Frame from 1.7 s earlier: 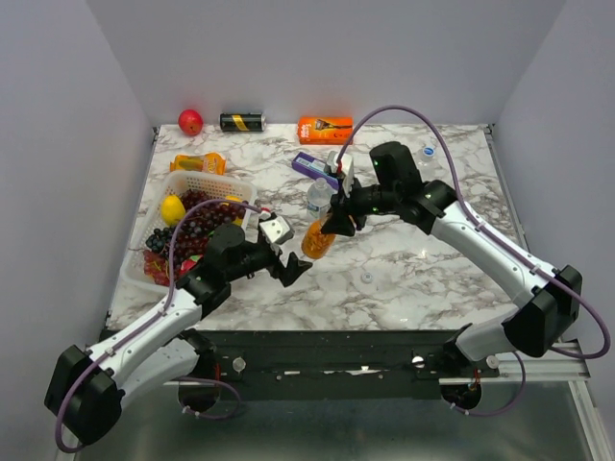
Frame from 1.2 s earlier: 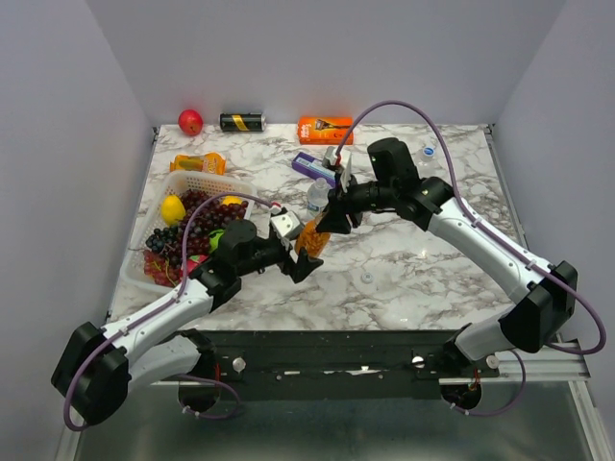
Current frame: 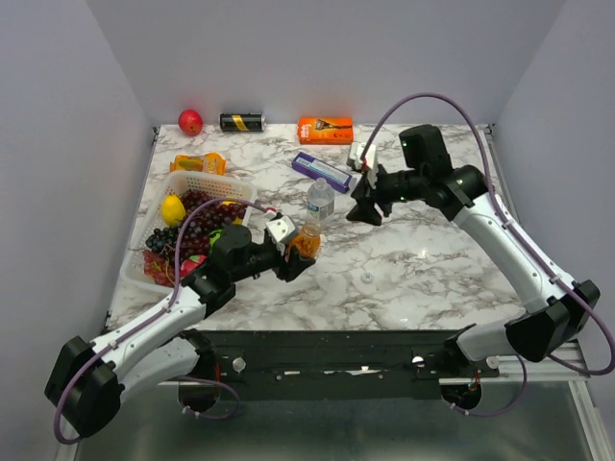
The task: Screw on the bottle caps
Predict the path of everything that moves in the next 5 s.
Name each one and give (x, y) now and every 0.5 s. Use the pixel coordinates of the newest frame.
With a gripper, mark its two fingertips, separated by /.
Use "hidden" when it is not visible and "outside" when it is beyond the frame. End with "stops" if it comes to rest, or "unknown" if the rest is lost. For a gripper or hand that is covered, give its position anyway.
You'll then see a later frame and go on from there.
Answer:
orange juice bottle: (306, 243) (297, 245) (291, 243) (286, 238) (284, 237) (284, 236) (285, 235) (293, 247) (306, 261) (315, 258) (320, 256)
orange bottle cap: hidden (356, 217) hidden hidden hidden hidden hidden hidden (362, 213) (345, 230) (333, 242)
robot's left gripper: (304, 243)/(315, 260) (289, 249)/(302, 266) (283, 242)/(297, 258) (278, 239)/(292, 254) (278, 239)/(292, 254) (278, 239)/(292, 254) (278, 239)/(293, 253) (287, 246)/(299, 262) (309, 256)/(315, 276) (322, 247)/(327, 268) (320, 249)/(325, 270)
robot's right gripper: (346, 217)/(350, 197) (359, 229)/(364, 211) (352, 219)/(359, 202) (352, 218)/(359, 203) (353, 218)/(360, 203) (354, 221)/(361, 207) (355, 218)/(360, 207) (371, 216)/(375, 206) (348, 237)/(346, 221) (339, 249)/(335, 234) (336, 249)/(331, 234)

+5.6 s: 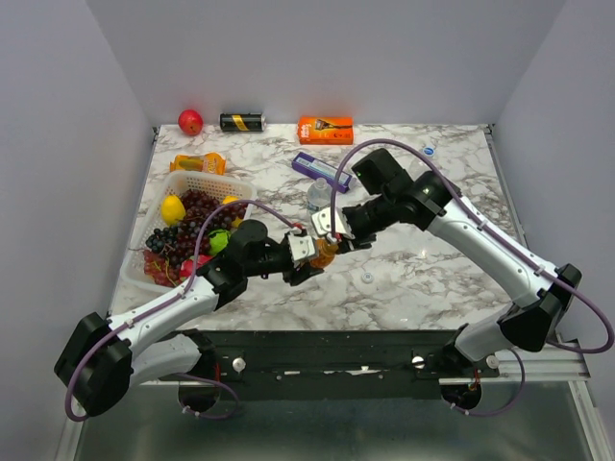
orange juice bottle: (318, 256) (309, 241) (308, 234) (314, 251) (316, 259) (316, 259) (315, 259) (309, 247) (307, 238) (312, 254) (316, 262)
orange bottle cap: (331, 244) (318, 224) (316, 219) (327, 240) (333, 254) hidden hidden hidden (317, 223) (325, 244) (331, 256)
robot's left gripper: (319, 248)/(325, 270) (306, 236)/(317, 254) (296, 221)/(311, 237) (313, 247)/(319, 268) (316, 252)/(318, 275) (318, 250)/(321, 273) (318, 252)/(320, 274) (301, 231)/(312, 250) (292, 225)/(307, 241) (310, 251)/(315, 273) (315, 255)/(317, 278)
robot's right gripper: (337, 250)/(331, 236) (319, 235)/(324, 224) (301, 213)/(317, 197) (353, 251)/(347, 215) (349, 273)/(329, 247) (342, 273)/(324, 250) (335, 262)/(325, 250) (312, 231)/(311, 219) (306, 196)/(314, 188) (351, 252)/(340, 223) (341, 268)/(326, 245)

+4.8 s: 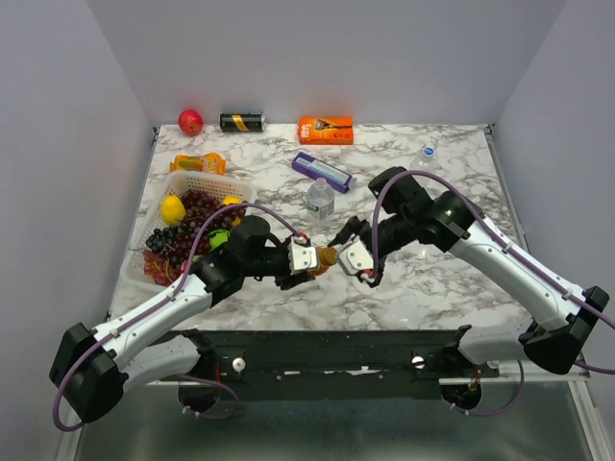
orange juice bottle: (315, 262) (316, 259) (312, 240) (308, 223) (305, 217) (305, 217) (336, 213) (380, 212) (386, 198) stops
orange bottle cap: (331, 256) hidden hidden hidden hidden hidden hidden hidden hidden hidden (396, 183)
robot's left gripper: (313, 255)/(316, 278) (316, 253)/(318, 276) (310, 242)/(318, 262) (297, 229)/(314, 240) (302, 221)/(318, 231) (304, 221)/(320, 231) (297, 217)/(322, 234) (284, 230)/(309, 252) (280, 228)/(305, 248) stops
robot's right gripper: (346, 271)/(329, 245) (336, 264)/(324, 248) (322, 245)/(317, 232) (297, 207)/(301, 202) (297, 206)/(308, 193) (298, 203)/(305, 195) (305, 204)/(310, 196) (383, 203)/(390, 195) (384, 190)/(391, 182) stops

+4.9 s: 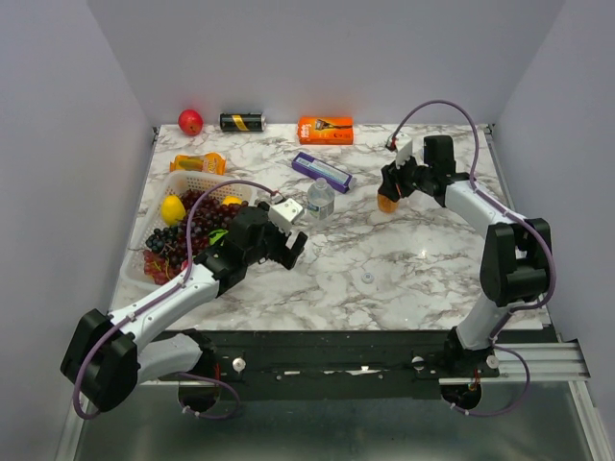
small clear water bottle: (320, 201) (320, 201) (320, 201) (321, 198) (319, 197) (318, 202) (318, 206) (318, 206) (310, 217) (303, 225) (297, 229)
robot's left gripper: (279, 227)/(303, 247) (278, 226)/(302, 247) (276, 223)/(301, 244) (276, 223)/(300, 244) (282, 217)/(307, 238) (294, 209)/(316, 232) (306, 211)/(326, 235) (307, 217)/(323, 234) (307, 220)/(320, 238) (292, 245)/(306, 264) (290, 237)/(305, 255)
robot's right gripper: (380, 190)/(392, 180) (373, 169)/(390, 155) (324, 185)/(335, 162) (318, 182)/(324, 171) (317, 178)/(321, 173) (316, 182)/(320, 178) (315, 186)/(318, 182) (315, 185)/(317, 181) (344, 159)/(353, 144) (374, 257)/(370, 236) (377, 279)/(366, 260)

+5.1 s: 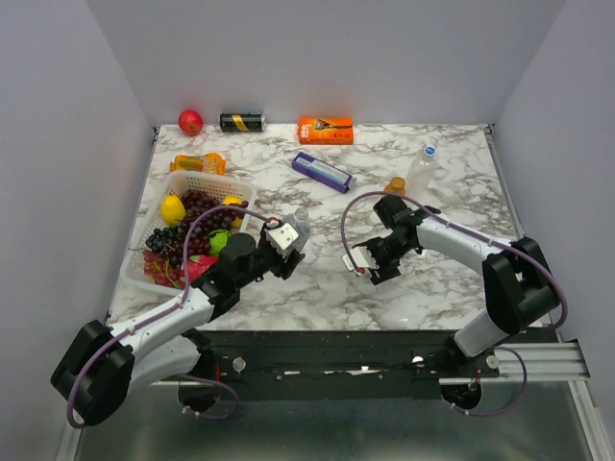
small clear water bottle: (296, 230) (296, 230) (296, 230) (299, 230) (315, 236) (331, 247) (333, 250) (333, 253) (331, 255) (329, 257) (327, 259)
robot's left gripper: (289, 236)/(305, 254) (288, 236)/(304, 253) (288, 236)/(304, 253) (288, 237)/(304, 254) (318, 231)/(330, 252) (341, 242)/(350, 265) (339, 246)/(348, 268) (335, 248)/(343, 271) (334, 248)/(343, 270) (331, 251)/(340, 273) (326, 254)/(335, 276)
robot's right gripper: (375, 280)/(364, 261) (370, 284)/(361, 270) (369, 284)/(362, 273) (368, 283)/(363, 276) (366, 233)/(363, 223) (346, 212)/(342, 200) (346, 234)/(340, 224) (348, 241)/(342, 231) (347, 247)/(341, 237) (343, 249)/(337, 239) (339, 251)/(333, 242)

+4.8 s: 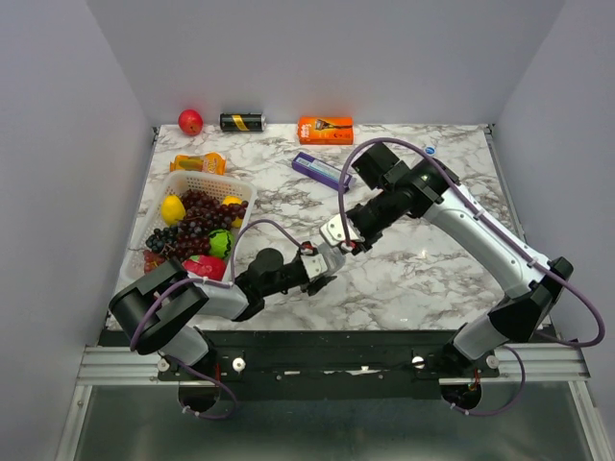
small clear water bottle: (327, 259) (326, 259) (324, 258) (320, 256) (316, 250) (317, 244) (321, 248) (322, 256) stops
robot's left gripper: (328, 253)/(337, 275) (325, 254)/(335, 275) (322, 252)/(333, 272) (312, 253)/(325, 270) (309, 252)/(324, 268) (312, 241)/(328, 255) (320, 246)/(332, 265) (319, 257)/(326, 279) stops
robot's right gripper: (342, 251)/(336, 242) (338, 253)/(332, 244) (334, 250)/(330, 241) (327, 244)/(328, 236) (322, 239)/(328, 229) (303, 222)/(317, 199) (348, 252)/(339, 217) (352, 259)/(334, 235) (349, 261)/(331, 243) (345, 260)/(331, 247) (340, 257)/(333, 249)

